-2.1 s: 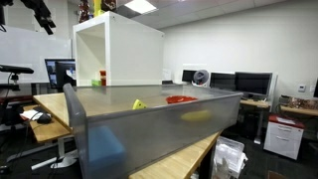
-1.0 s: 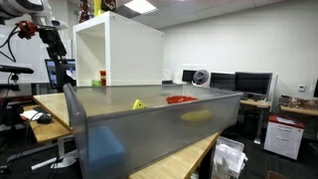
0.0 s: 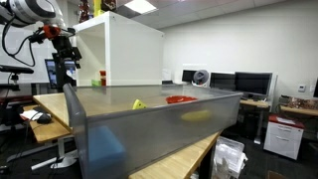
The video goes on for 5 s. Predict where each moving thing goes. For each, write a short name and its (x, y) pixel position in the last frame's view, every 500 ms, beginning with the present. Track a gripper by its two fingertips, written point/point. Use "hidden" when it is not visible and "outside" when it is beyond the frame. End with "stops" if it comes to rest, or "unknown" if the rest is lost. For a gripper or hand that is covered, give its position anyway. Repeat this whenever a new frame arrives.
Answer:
green block: (96, 84) (96, 84) (96, 84) (96, 84) (96, 84) (96, 84) (96, 84) (95, 84) (91, 84) (87, 80) (78, 67)
gripper: (79, 69)/(66, 72) (79, 68)/(67, 72) (84, 69)/(69, 73) (93, 70)/(77, 76) (98, 74)/(82, 79) (98, 78)/(82, 83) (99, 81)/(83, 87) (98, 85)/(87, 89) (94, 88)/(90, 89) (89, 81)/(85, 82) (82, 70)/(77, 71)

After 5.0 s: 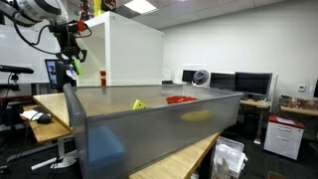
green block: (78, 67) (68, 57) (62, 44) (61, 27) (64, 9) (69, 6) (74, 3) (75, 2) (77, 1) (78, 2) (76, 4)
gripper: (82, 70)/(77, 71) (73, 62)/(67, 62) (67, 50)/(61, 50) (67, 33)/(61, 34) (71, 12)/(66, 12) (77, 3)/(72, 4) (77, 4)/(72, 5) (77, 4)/(72, 5) (79, 3)/(74, 3) (81, 3)/(76, 3) (75, 10)/(71, 10)

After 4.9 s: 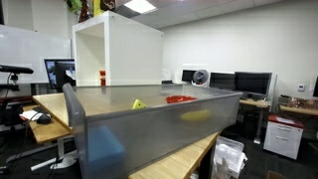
green block: (76, 4) (74, 8) (71, 11) (69, 13) (72, 11) (75, 14) (77, 14) (79, 15) (81, 16) stops
brown patterned toy: (84, 11) (84, 11) (84, 11) (84, 11) (84, 11) (85, 11) (87, 10) (88, 10) (90, 9) stops
gripper: (76, 7)/(72, 7) (72, 26)/(68, 26) (74, 25)/(70, 25) (72, 17)/(68, 17) (75, 15)/(71, 15) (78, 18)/(74, 18) (80, 19)/(76, 20) (82, 19)/(78, 20) (84, 22)/(80, 23) (85, 22)/(81, 23) (88, 22)/(79, 24)

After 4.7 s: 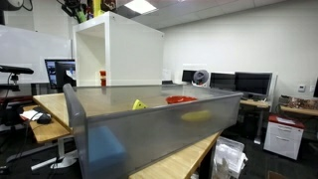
gripper: (85, 22)/(81, 23) (88, 22)/(78, 24) (88, 21)/(77, 23) (85, 19)/(81, 20) (85, 19)/(82, 19) (84, 18)/(81, 19) (82, 17)/(78, 18) (82, 17)/(78, 18) (84, 18)/(79, 19) (89, 19)/(78, 21) (91, 17)/(76, 20)

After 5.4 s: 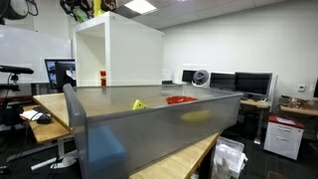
green block: (81, 16) (82, 16) (86, 16) (89, 16) stops
brown patterned toy: (93, 10) (94, 10) (96, 10) (100, 11) stops
gripper: (90, 18)/(78, 20) (91, 17)/(79, 20) (91, 18)/(83, 20) (92, 18)/(87, 20) (96, 16)/(86, 19) (97, 14)/(86, 19) (95, 15)/(85, 19) (95, 15)/(84, 20) (93, 16)/(81, 21) (90, 19)/(77, 23) (82, 3)/(66, 6)

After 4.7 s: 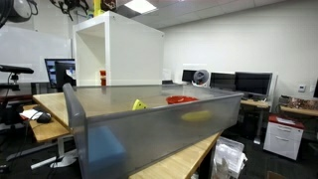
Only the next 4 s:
gripper: (88, 17)/(74, 20) outside outside outside outside (65, 5)/(43, 1) (67, 5)/(46, 1) stops

